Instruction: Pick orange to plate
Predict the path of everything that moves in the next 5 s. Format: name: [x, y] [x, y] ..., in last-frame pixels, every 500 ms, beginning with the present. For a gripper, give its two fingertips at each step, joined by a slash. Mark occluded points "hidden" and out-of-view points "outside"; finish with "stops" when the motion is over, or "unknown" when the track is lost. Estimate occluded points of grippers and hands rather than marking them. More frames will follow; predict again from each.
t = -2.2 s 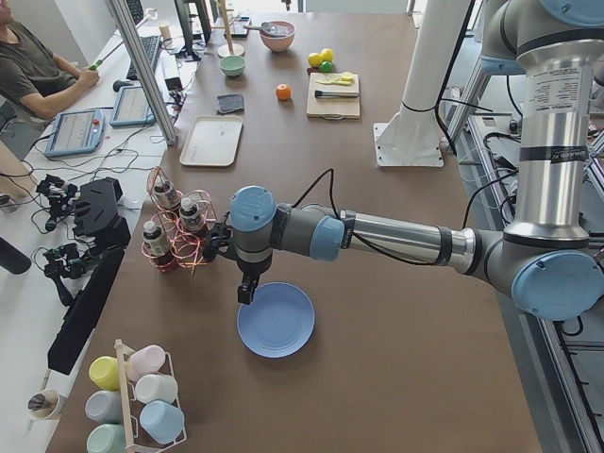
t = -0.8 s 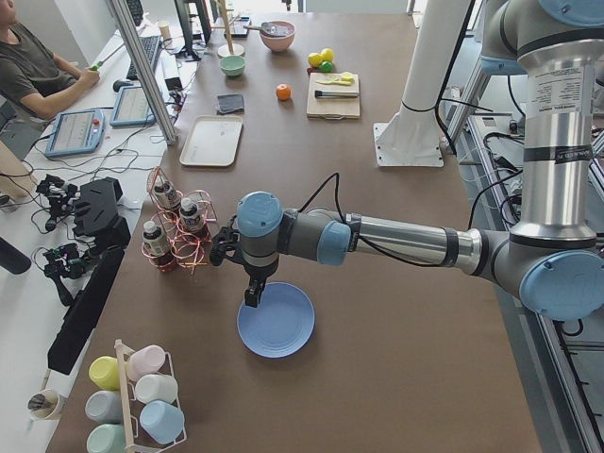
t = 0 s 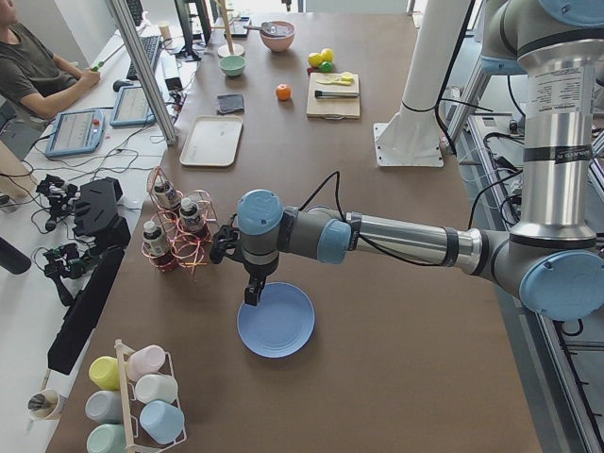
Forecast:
blue plate: [276, 319] [276, 319] [276, 319] [276, 319] [276, 319] [276, 319] [276, 319] [276, 319] [276, 319] [277, 317] [278, 305]
left gripper: [250, 305]/[254, 302] [250, 305]/[254, 302] [250, 307]/[254, 304] [251, 309]/[255, 305] [251, 310]/[255, 307] [251, 311]/[255, 307] [252, 315]/[256, 311] [250, 333]/[254, 329] [248, 357]/[252, 352] [248, 367]/[252, 361] [252, 352]/[256, 347]

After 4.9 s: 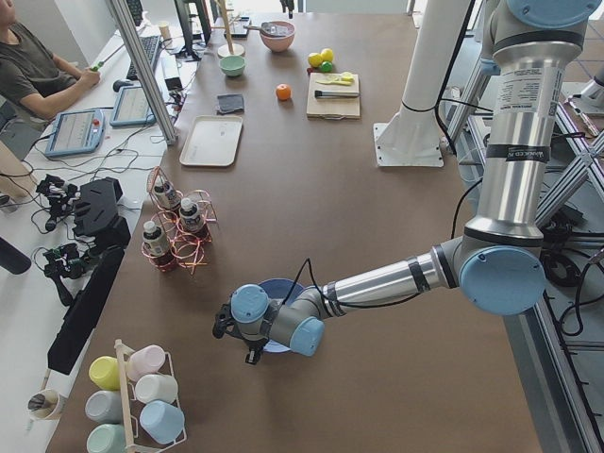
blue plate: [278, 315] [275, 257] [271, 199] [273, 154] [289, 143] [292, 141] stops
orange: [283, 92] [283, 92] [283, 92] [283, 92] [283, 92] [283, 93] [283, 94] [286, 101] [293, 117] [300, 132] [300, 136]
left gripper: [250, 364]/[254, 360] [260, 298]/[264, 293] [271, 231]/[273, 226] [283, 178]/[285, 174] [300, 164]/[301, 160] [301, 161]/[302, 157] [300, 159]/[302, 155] [297, 162]/[299, 158] [289, 170]/[291, 167] [281, 179]/[283, 176] [277, 181]/[281, 178]
right gripper: [285, 14]/[291, 19] [279, 27]/[284, 31] [274, 40]/[278, 43] [271, 56]/[274, 59] [276, 80]/[278, 84] [279, 85]/[280, 90] [281, 89]/[282, 94] [285, 97]/[286, 103] [293, 112]/[293, 117] [300, 126]/[300, 132] [296, 121]/[297, 126]

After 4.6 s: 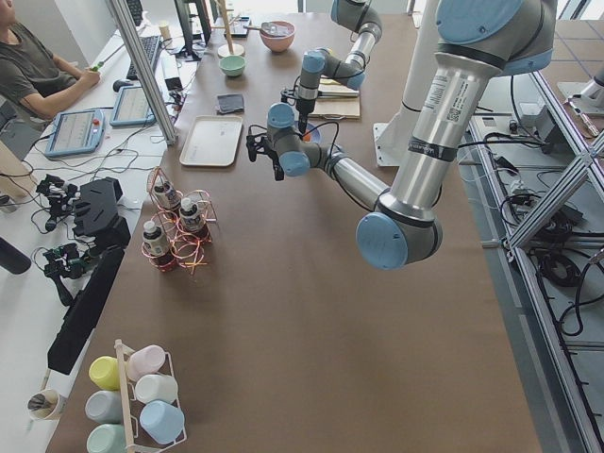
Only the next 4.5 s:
left gripper: [278, 181]/[281, 178] [277, 181]/[280, 178] [274, 181]/[277, 178] [253, 188]/[255, 184] [236, 234]/[231, 229] [230, 286]/[226, 281] [226, 340]/[224, 333] [231, 334]/[229, 328] [235, 328]/[235, 322] [239, 323]/[241, 317]
right gripper: [302, 130]/[302, 136] [293, 117]/[295, 122] [284, 101]/[286, 105] [270, 51]/[271, 55] [275, 16]/[277, 19] outside outside outside outside outside

